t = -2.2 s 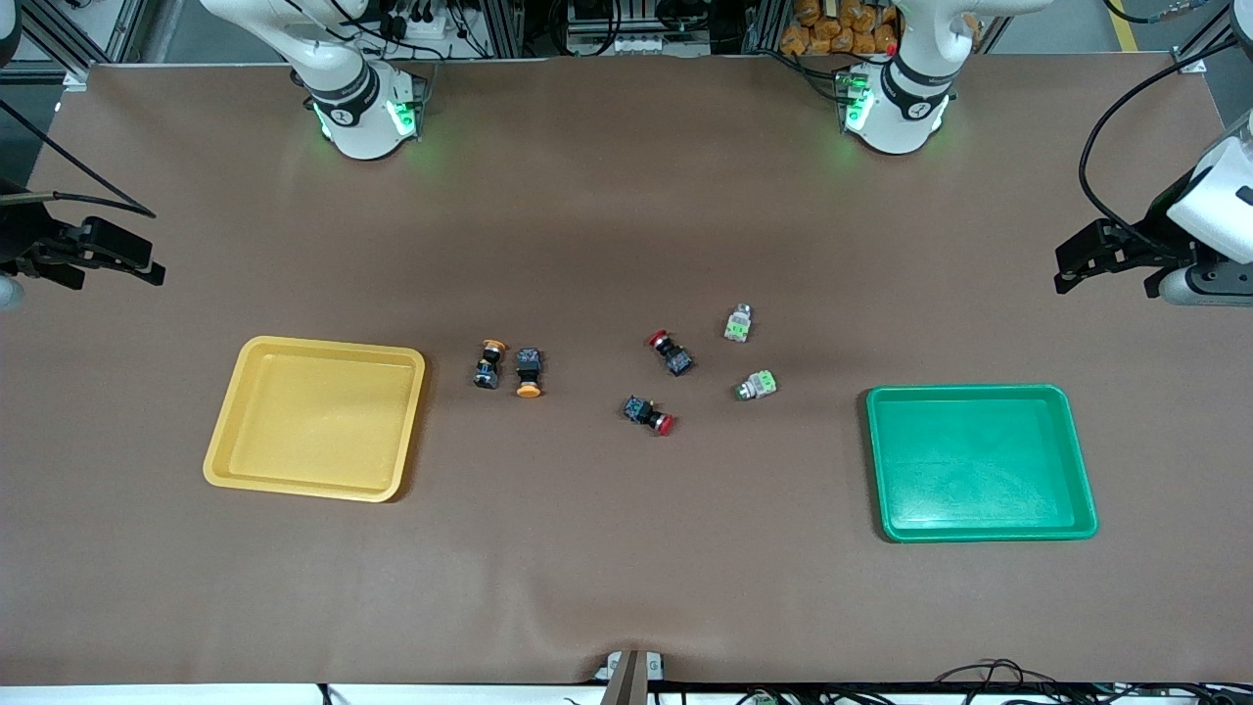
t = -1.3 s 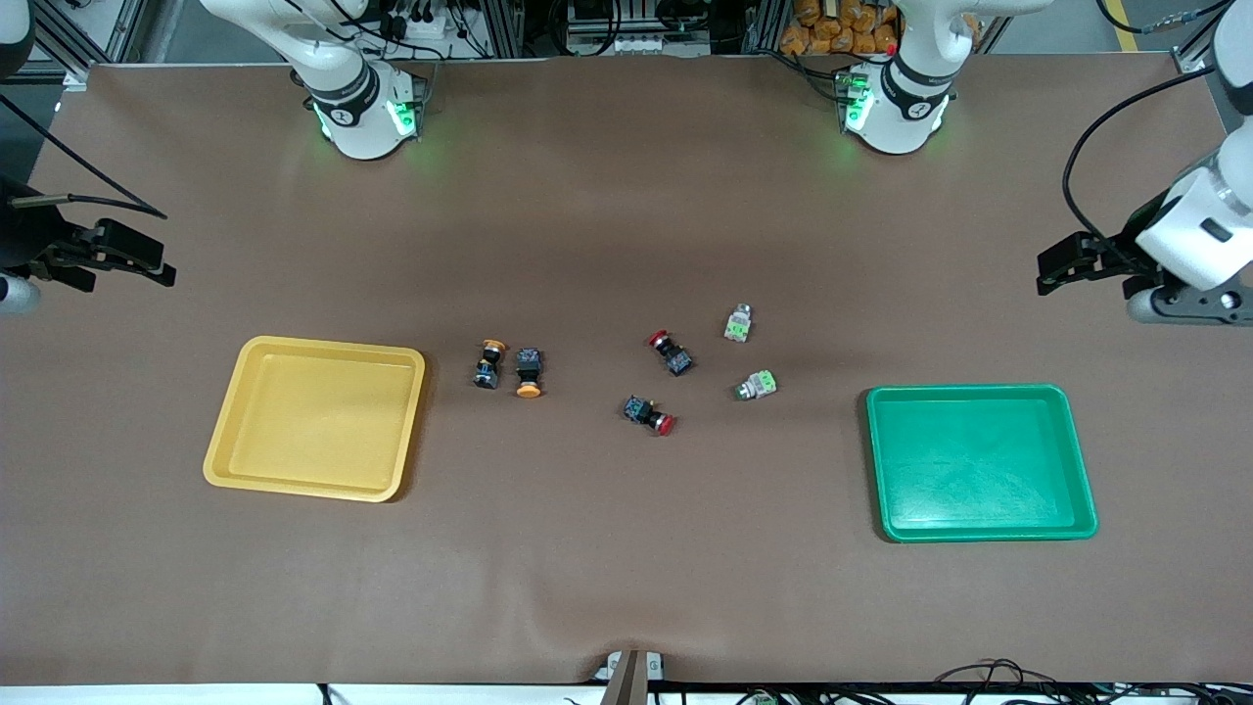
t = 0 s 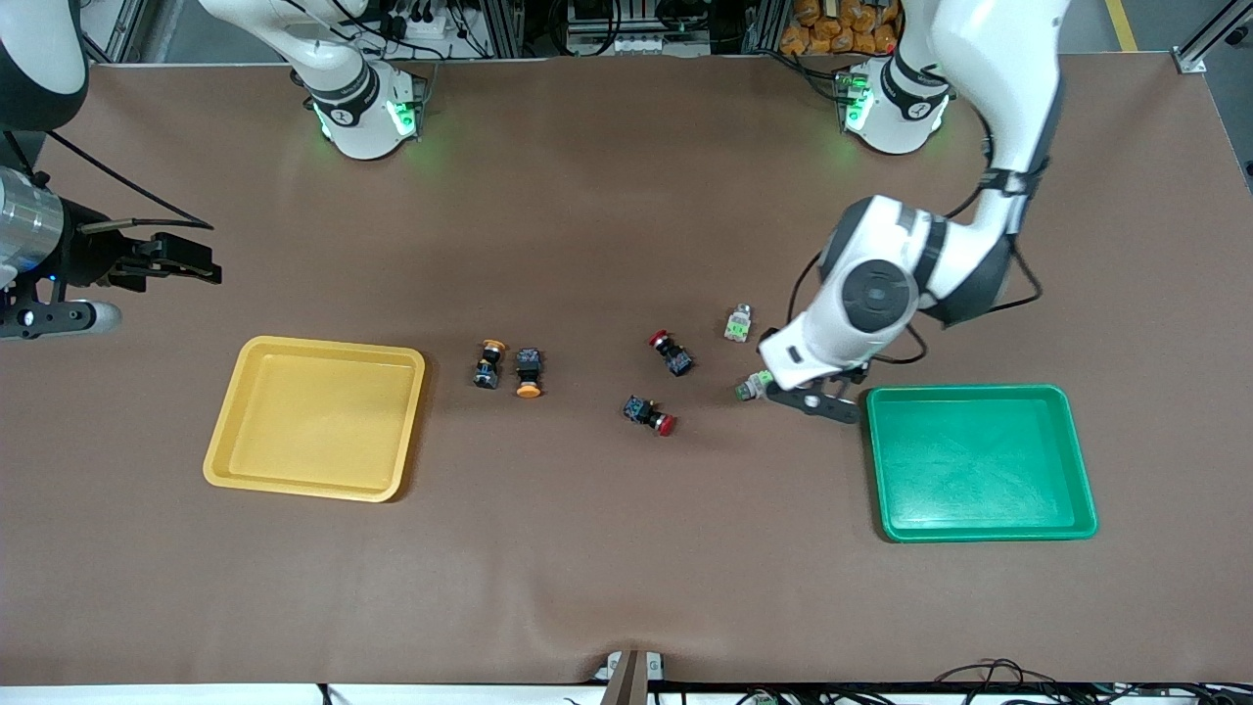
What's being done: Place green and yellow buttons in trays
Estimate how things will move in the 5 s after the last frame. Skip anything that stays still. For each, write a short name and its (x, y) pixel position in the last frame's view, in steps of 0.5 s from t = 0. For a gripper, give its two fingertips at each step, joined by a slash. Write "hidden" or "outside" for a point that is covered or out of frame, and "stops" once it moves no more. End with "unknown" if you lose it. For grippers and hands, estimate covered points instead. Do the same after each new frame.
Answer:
robot's left gripper: (775, 358)/(831, 375) (744, 367)/(787, 401) (739, 382)/(776, 419) (755, 382)/(789, 420) (749, 383)/(770, 408) (758, 392)/(773, 410) (880, 409)/(901, 425) (989, 422)/(1012, 435) (970, 451)/(991, 464) (962, 449)/(1009, 477) (889, 410)/(938, 434)
robot's right gripper: (149, 284)/(218, 276) (156, 285)/(225, 277) (282, 301)/(351, 298) (374, 345)/(436, 345) (418, 369)/(474, 369) (420, 387)/(473, 390) (440, 398)/(491, 401) (455, 396)/(505, 397) (458, 388)/(508, 388) (439, 389)/(489, 388) (446, 384)/(495, 382)

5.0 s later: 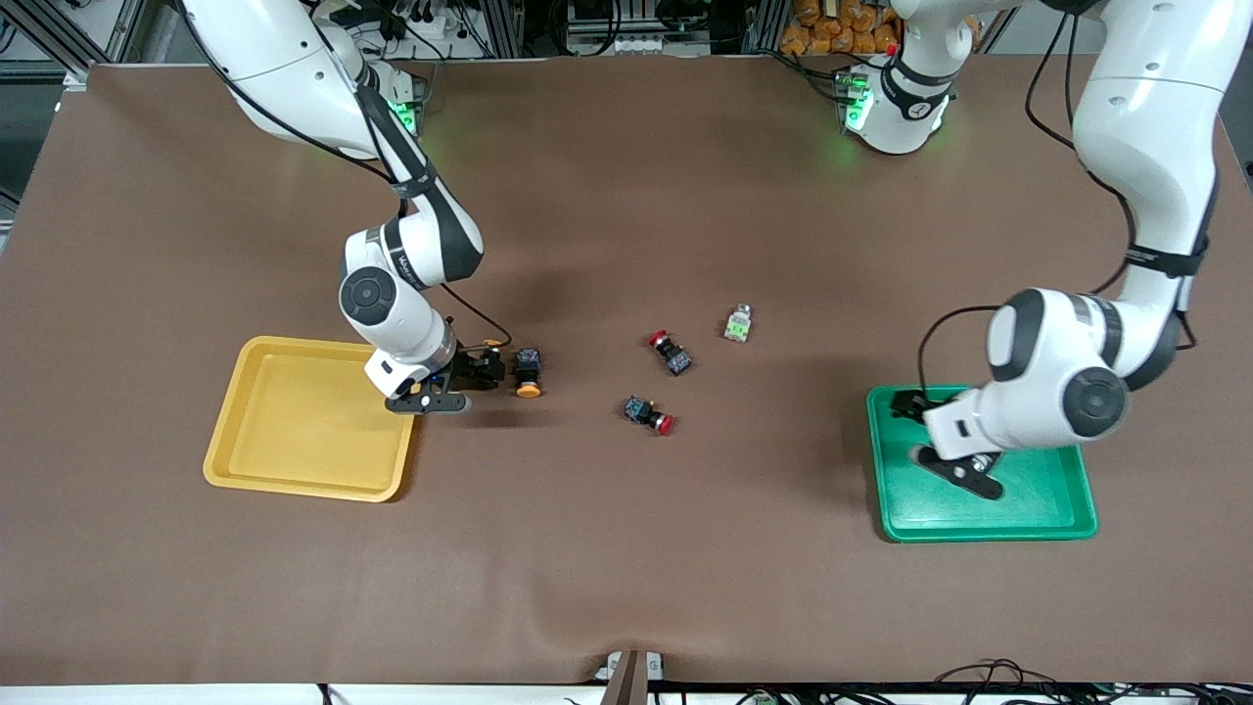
green button: (738, 323) (738, 323) hidden hidden hidden hidden hidden hidden hidden (922, 437) (918, 443)
yellow button: (489, 364) (491, 364) (491, 363) (459, 361) (404, 358) (349, 367) (303, 387) (293, 411) (300, 421) stops
robot's left gripper: (895, 413)/(945, 437) (805, 369)/(855, 381) (727, 335)/(777, 340) (717, 325)/(765, 336) (722, 324)/(768, 335) (730, 328)/(754, 334) (731, 332)/(752, 337) (819, 376)/(843, 381) (894, 422)/(917, 428) (920, 443)/(944, 450) (910, 441)/(947, 452)
robot's right gripper: (445, 384)/(494, 382) (461, 383)/(504, 380) (478, 382)/(496, 381) (468, 376)/(486, 375) (412, 371)/(431, 371) (326, 389)/(345, 387) (299, 407)/(318, 406) (286, 430)/(305, 428) (296, 441)/(313, 439) (288, 447)/(316, 443) (274, 447)/(324, 439)

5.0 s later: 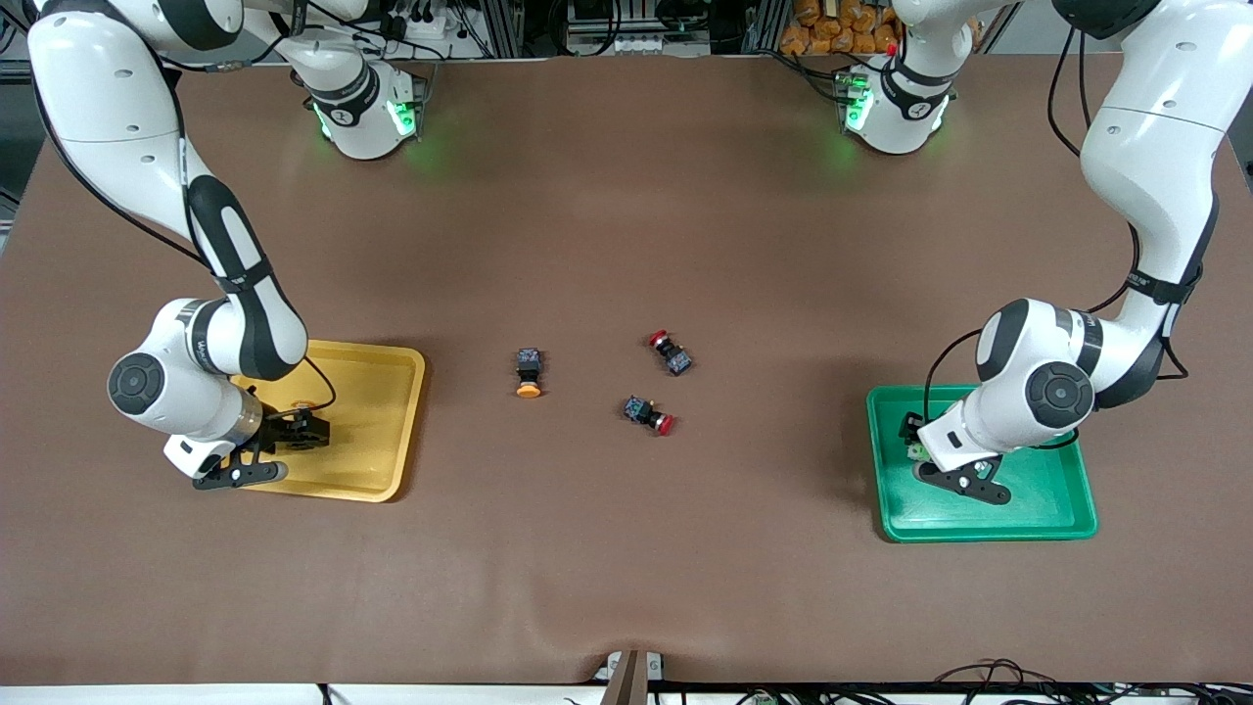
robot's left gripper: (911, 441)/(945, 452) (907, 441)/(960, 457) (925, 447)/(984, 464) (942, 453)/(1005, 470) (952, 401)/(1025, 416) (987, 298)/(1066, 307) (1021, 265)/(1106, 270) (1047, 293)/(1128, 289) (1128, 274)/(1218, 269) (1121, 277)/(1210, 273) (1112, 278)/(1198, 274)
robot's right gripper: (273, 448)/(323, 440) (285, 429)/(333, 422) (294, 416)/(345, 410) (356, 405)/(405, 406) (402, 390)/(450, 395) (477, 364)/(524, 375) (517, 353)/(564, 365) (512, 360)/(559, 370) (502, 368)/(551, 372) (502, 374)/(549, 377) (521, 378)/(543, 379)

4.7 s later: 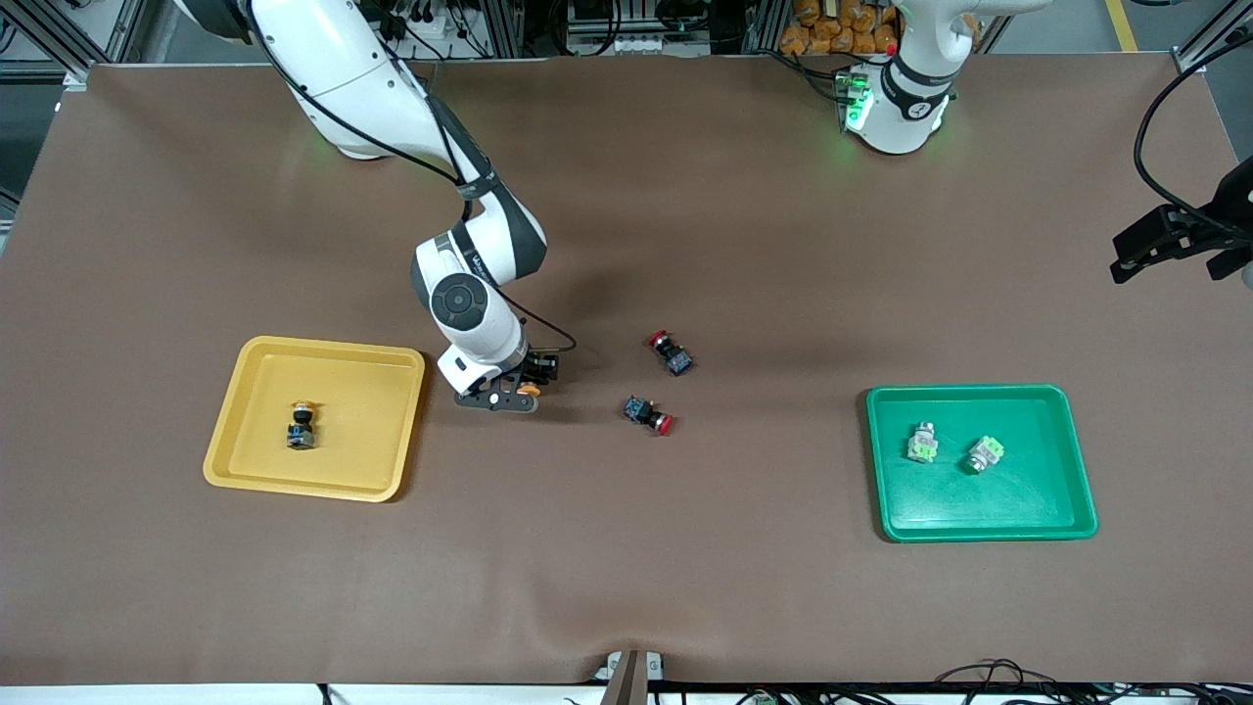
yellow button: (529, 372) (529, 372) (489, 377) (433, 382) (378, 387) (355, 397) (355, 408) stops
robot's left gripper: (1119, 278)/(1208, 273) (1107, 278)/(1192, 275) stops
robot's right gripper: (510, 376)/(546, 378) (521, 378)/(543, 379) (478, 381)/(500, 383) (441, 375)/(464, 376) (358, 396)/(381, 395) (347, 396)/(369, 395) (347, 417)/(368, 415) (348, 426)/(374, 422) (343, 434)/(390, 425) (344, 427)/(390, 418) (329, 421)/(377, 410)

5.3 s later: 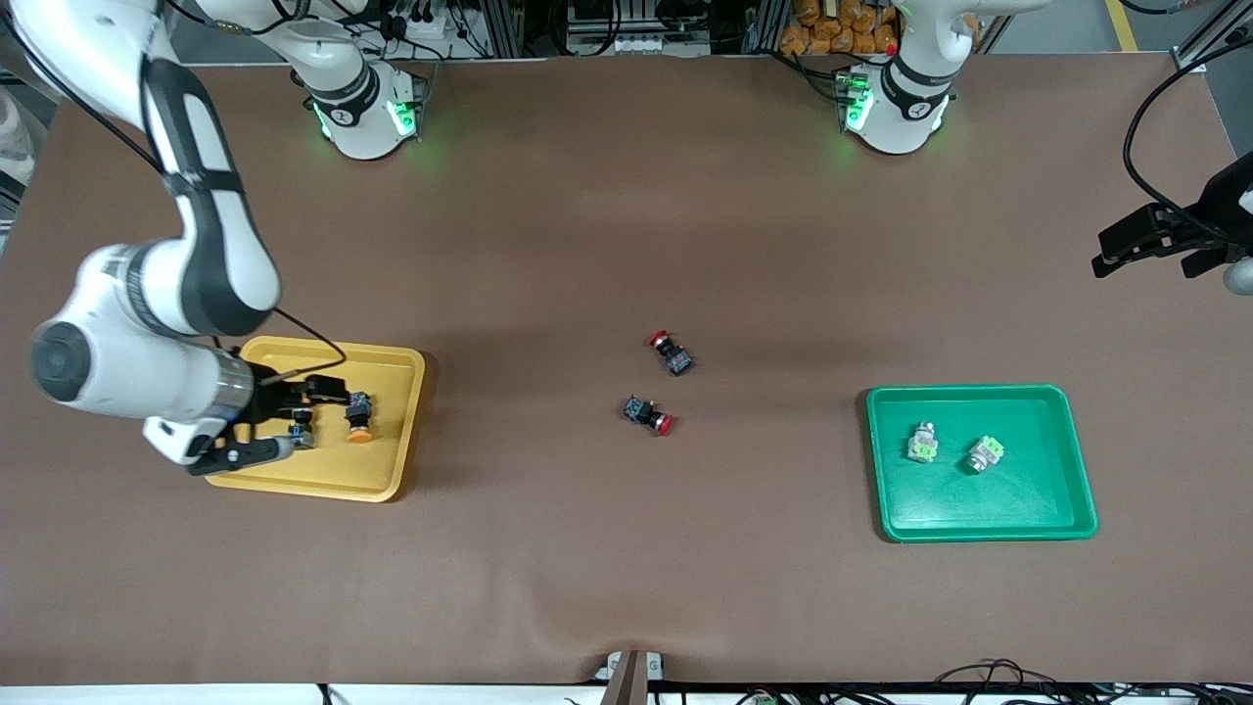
robot's right gripper: (294, 412)/(347, 399) (260, 404)/(317, 391) (219, 380)/(283, 366) (173, 335)/(246, 318) (152, 324)/(228, 308) (124, 322)/(198, 309) (133, 318)/(205, 306) (116, 327)/(187, 317) (131, 328)/(200, 317) (147, 321)/(217, 312) (146, 321)/(216, 312)

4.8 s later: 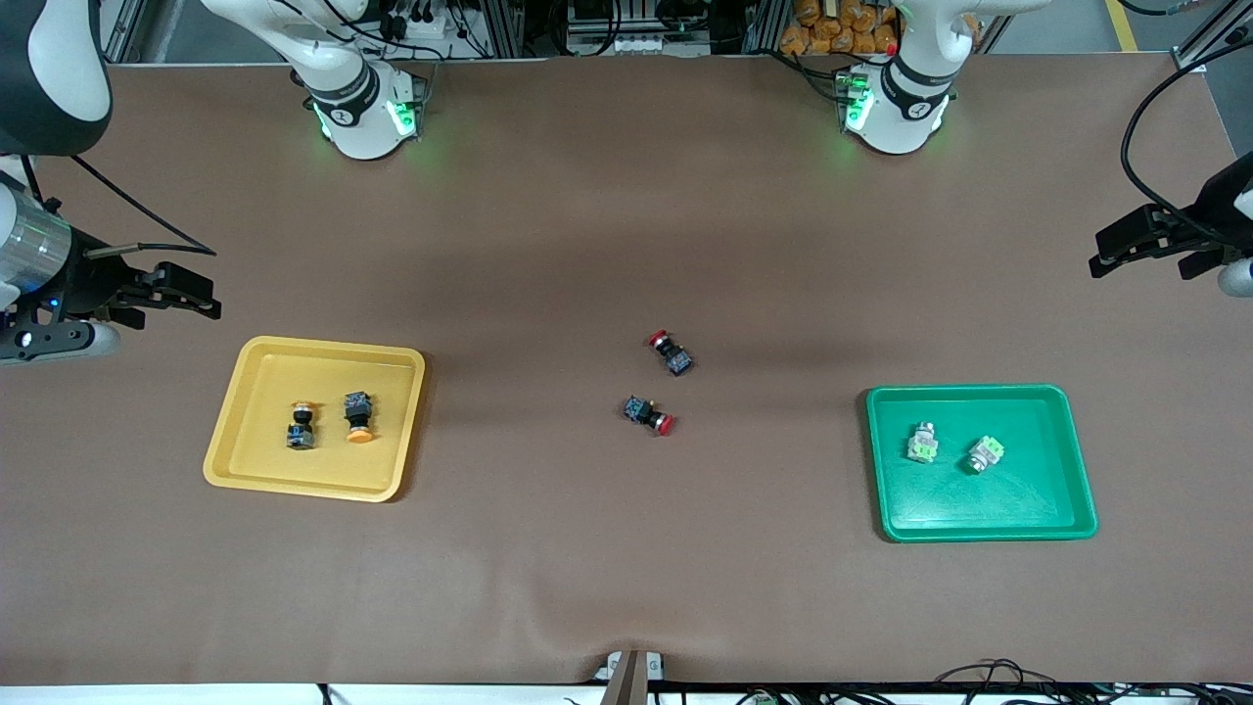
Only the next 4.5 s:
robot's left gripper: (1096, 272)/(1178, 272) (1096, 272)/(1178, 272) (1096, 272)/(1178, 272) (1095, 272)/(1177, 273) (1079, 281)/(1158, 282) (1071, 286)/(1150, 288) (1065, 287)/(1143, 289) stops
robot's right gripper: (147, 321)/(217, 312) (146, 321)/(216, 312) (140, 313)/(211, 303) (127, 287)/(201, 276) (114, 260)/(190, 250) (119, 261)/(195, 250) (126, 278)/(201, 268) (63, 240)/(149, 233) (71, 247)/(154, 245) (77, 253)/(159, 251)

